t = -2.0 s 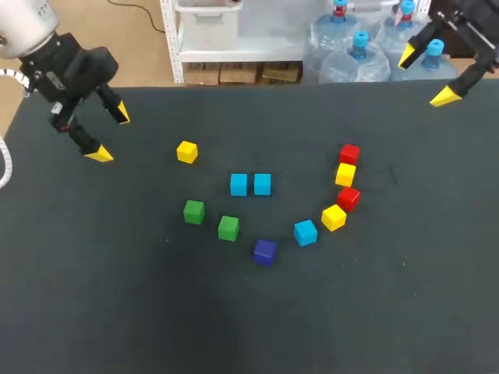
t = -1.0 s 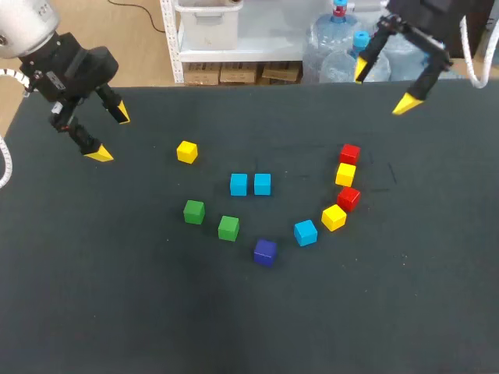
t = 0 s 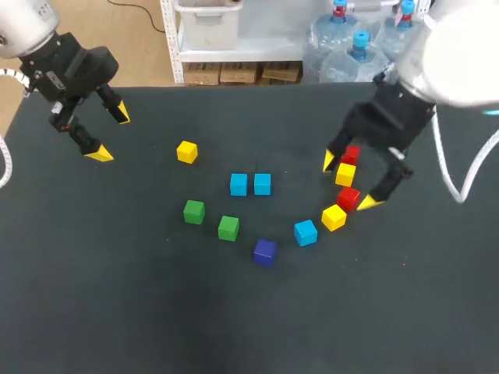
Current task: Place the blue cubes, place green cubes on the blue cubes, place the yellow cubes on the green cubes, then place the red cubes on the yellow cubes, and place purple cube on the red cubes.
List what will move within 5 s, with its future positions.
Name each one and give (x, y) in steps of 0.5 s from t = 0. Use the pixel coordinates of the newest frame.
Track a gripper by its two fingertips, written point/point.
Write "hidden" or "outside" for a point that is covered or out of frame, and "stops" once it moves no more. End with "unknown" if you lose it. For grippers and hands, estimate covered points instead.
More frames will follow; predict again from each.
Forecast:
light blue cube: (306, 233) (306, 233) (306, 233) (306, 233) (304, 232) (305, 226) (308, 213) (299, 193) (291, 189) (289, 187) (286, 185)
robot's right gripper: (359, 205)/(328, 170) (342, 228)/(314, 195) (330, 236)/(306, 202) (321, 245)/(301, 212) (315, 235)/(306, 220) (315, 233)/(309, 222) (321, 222)/(316, 211) (309, 197)/(308, 185) (299, 196)/(300, 185) (297, 193)/(298, 182) (295, 192)/(296, 181)

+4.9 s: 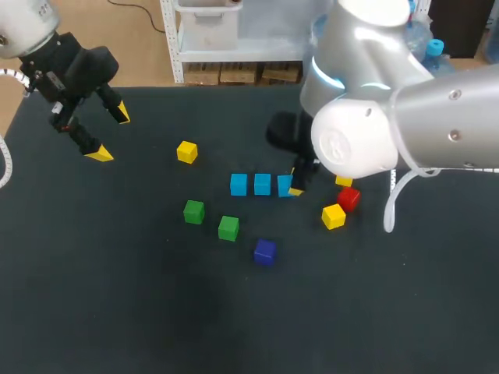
robot's right gripper: (295, 192)/(296, 181) (293, 191)/(294, 180) (294, 190)/(295, 179) (293, 190)/(294, 179) (295, 192)/(296, 180) (296, 199)/(297, 175) (310, 190)/(307, 157) (342, 165)/(329, 134) (391, 160)/(369, 129) (426, 157)/(408, 124) (438, 160)/(420, 126)

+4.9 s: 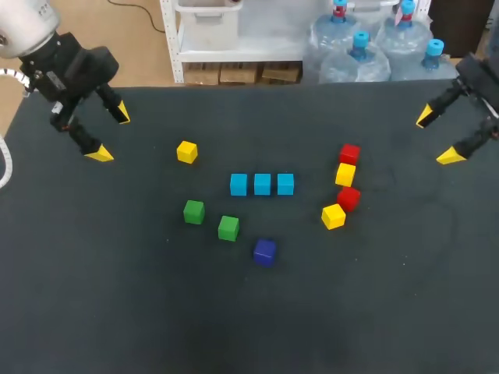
green cube: (194, 212) (194, 212) (194, 212) (194, 212) (194, 212) (194, 212) (194, 212) (194, 212) (194, 209) (194, 194) (194, 178)
robot's left gripper: (124, 122)/(108, 157) (141, 127)/(126, 164) (164, 164)/(146, 202) (185, 189)/(169, 227) (196, 192)/(181, 228) (193, 192)/(178, 227) (192, 195)/(181, 221) (192, 197)/(182, 221) (194, 196)/(185, 220) (192, 200)/(188, 211) (184, 177)/(181, 188)

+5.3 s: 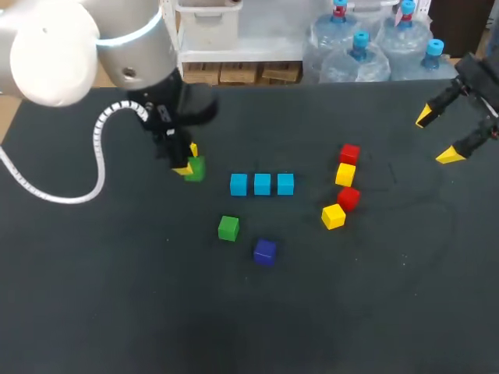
green cube: (194, 169) (216, 161) (234, 160) (245, 162) (249, 164) (252, 168) (251, 170) stops
robot's left gripper: (189, 159)/(187, 171) (211, 149)/(209, 161) (234, 148)/(232, 160) (241, 152)/(240, 163) (244, 156)/(244, 166) (249, 159)/(249, 170) (246, 161)/(246, 171) stops

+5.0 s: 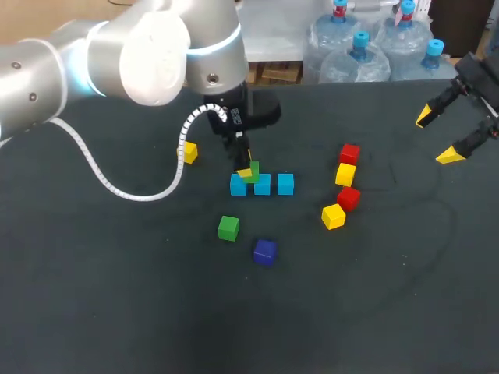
robot's left gripper: (247, 163)/(246, 173) (246, 163)/(246, 174) (245, 163)/(245, 174) (246, 162)/(245, 176) (248, 143)/(246, 173) (236, 121)/(231, 154) (201, 126)/(190, 160) (167, 145)/(151, 181) (165, 173)/(148, 212) (184, 194)/(168, 235) (211, 205)/(193, 246)

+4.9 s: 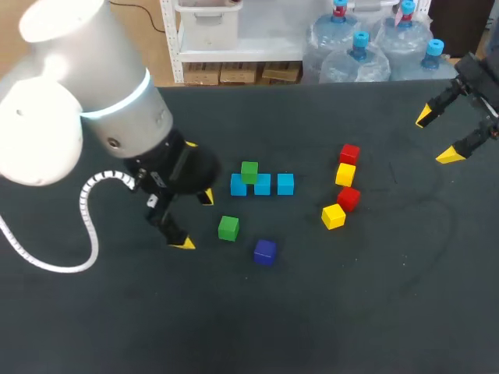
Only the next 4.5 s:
green cube: (228, 228) (228, 228) (228, 228) (228, 228) (231, 226) (235, 223) (240, 220) (259, 218) (279, 220) (297, 224)
robot's left gripper: (208, 204)/(190, 245) (220, 205)/(201, 244) (229, 208)/(212, 243) (230, 213)/(216, 244) (229, 214)/(219, 237) (230, 217)/(225, 229) (239, 209)/(234, 222) (257, 206)/(251, 219) (279, 210)/(273, 223) (299, 214)/(292, 227)

